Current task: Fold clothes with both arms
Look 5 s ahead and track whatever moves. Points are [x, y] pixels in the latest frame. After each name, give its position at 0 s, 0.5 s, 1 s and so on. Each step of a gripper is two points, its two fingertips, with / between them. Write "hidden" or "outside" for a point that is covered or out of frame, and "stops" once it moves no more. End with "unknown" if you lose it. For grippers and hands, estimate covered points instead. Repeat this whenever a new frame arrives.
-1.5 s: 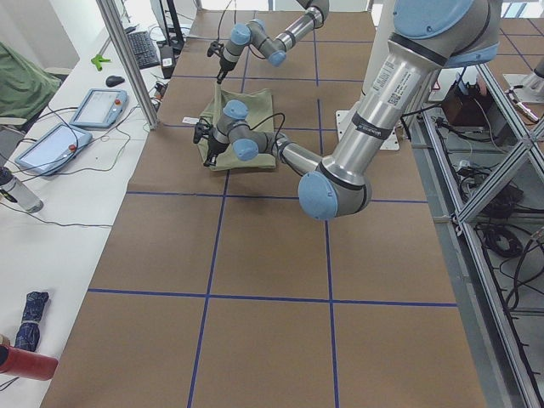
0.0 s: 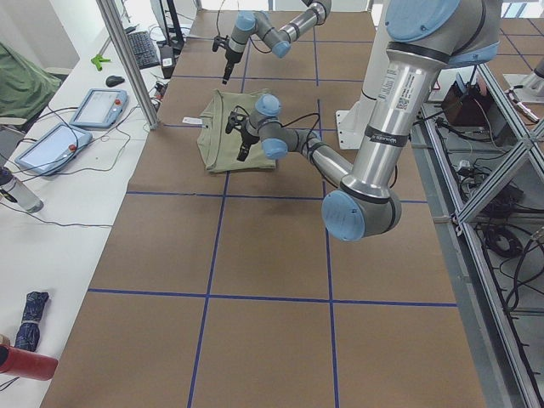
olive green shirt: [238, 131] [238, 131] [238, 131] [238, 131] [238, 131] [238, 131] [235, 132] [231, 134] [223, 141] [215, 149] [212, 152]
robot's left gripper: [239, 160]/[244, 142] [265, 165]/[266, 149] [268, 169]/[268, 158] [269, 170]/[269, 160] [269, 169]/[269, 160] [272, 166]/[271, 159] [271, 164]/[271, 163] [251, 170]/[251, 170] [206, 187]/[206, 187] [173, 186]/[173, 186] [171, 186]/[176, 178]
robot's right gripper: [224, 84]/[227, 73] [225, 83]/[228, 73] [225, 83]/[228, 73] [225, 83]/[228, 73] [225, 83]/[229, 73] [226, 83]/[229, 73] [226, 83]/[229, 73] [226, 84]/[229, 74] [226, 84]/[230, 74] [229, 85]/[232, 75] [234, 95]/[239, 86]

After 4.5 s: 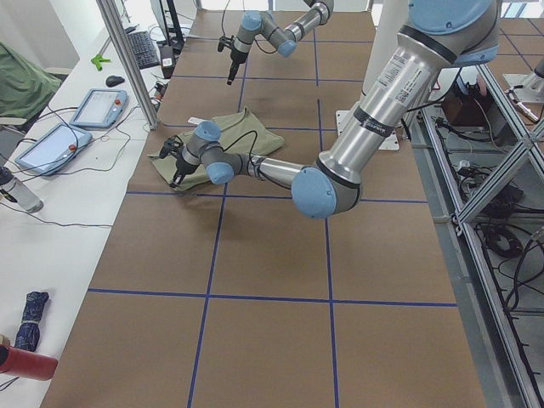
olive green shirt: [214, 150] [212, 152] [211, 154] [211, 154] [211, 154] [211, 154] [211, 154] [211, 154] [212, 153] [223, 147] [243, 136]
robot's left gripper: [172, 187]/[172, 186] [171, 185]/[177, 177] [183, 185]/[192, 168] [191, 184]/[198, 166] stops
robot's right gripper: [229, 85]/[232, 75] [234, 96]/[239, 87] [229, 110]/[235, 104] [228, 117]/[234, 110] [230, 119]/[235, 113] [231, 120]/[236, 114] [232, 120]/[236, 115] [232, 119]/[235, 116] [234, 117]/[234, 116] [254, 110]/[254, 110] [284, 103]/[284, 102]

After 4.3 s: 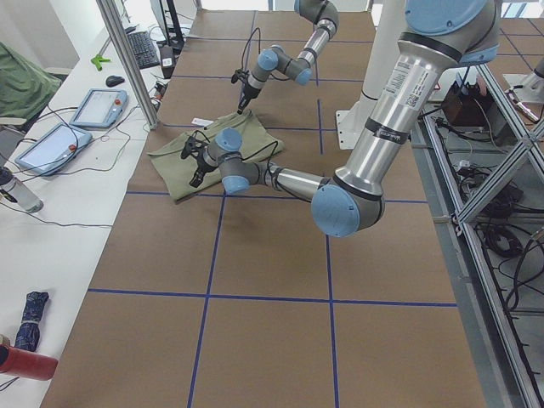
olive green shirt: [213, 153] [233, 142] [253, 130] [262, 125] stops
robot's right gripper: [240, 113]/[240, 113] [270, 106]/[270, 106] [293, 101]/[294, 101] [305, 101]/[305, 101] [306, 105]/[306, 101] [308, 108]/[305, 96] [313, 109]/[311, 100] [314, 109]/[311, 102] stops

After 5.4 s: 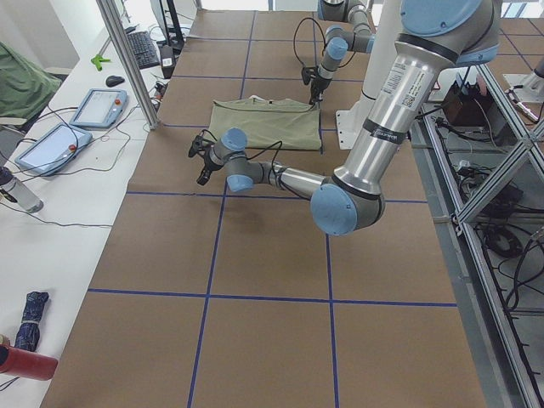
robot's right gripper: [310, 104]/[310, 104] [310, 99]/[310, 99] [316, 99]/[316, 99] [318, 99]/[318, 99] [310, 99]/[309, 91] [297, 104]/[295, 92] [292, 109]/[290, 97] [291, 107]/[288, 93] [285, 100]/[283, 86] [278, 94]/[277, 80] [266, 98]/[265, 84]

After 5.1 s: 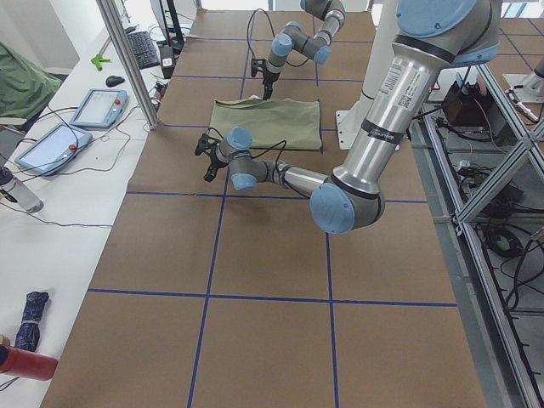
robot's left gripper: [206, 178]/[214, 160] [207, 178]/[215, 160] [208, 178]/[215, 160] [208, 175]/[216, 157] [220, 151]/[226, 133] [264, 126]/[266, 106] [295, 130]/[290, 111] [306, 140]/[301, 127] [315, 147]/[310, 134] [316, 149]/[311, 136] [317, 151]/[312, 138]
robot's right gripper: [264, 100]/[264, 86] [259, 107]/[258, 93] [255, 101]/[254, 87] [250, 94]/[250, 79] [252, 90]/[252, 79] [267, 83]/[271, 78] [286, 88]/[293, 86] [290, 87]/[296, 86] stops

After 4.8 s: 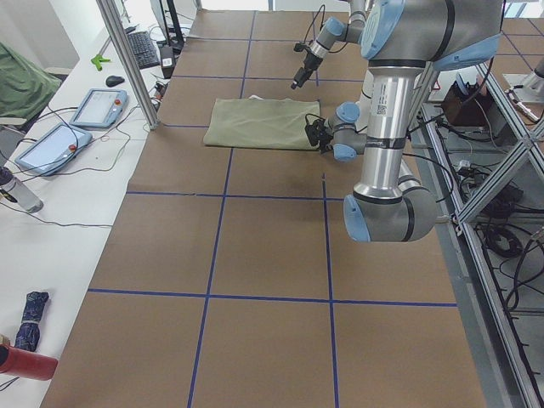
robot's left gripper: [317, 150]/[312, 137] [317, 152]/[312, 139] [316, 150]/[312, 140] [316, 148]/[312, 138] [314, 141]/[313, 140] stops
robot's right gripper: [292, 89]/[298, 87] [292, 89]/[299, 88] [293, 90]/[299, 88] [294, 92]/[300, 90] [295, 95]/[302, 93] [301, 101]/[308, 98] [305, 107]/[312, 103] [308, 109]/[314, 105] [309, 110]/[315, 106] [308, 110]/[315, 107] [311, 110]/[311, 110]

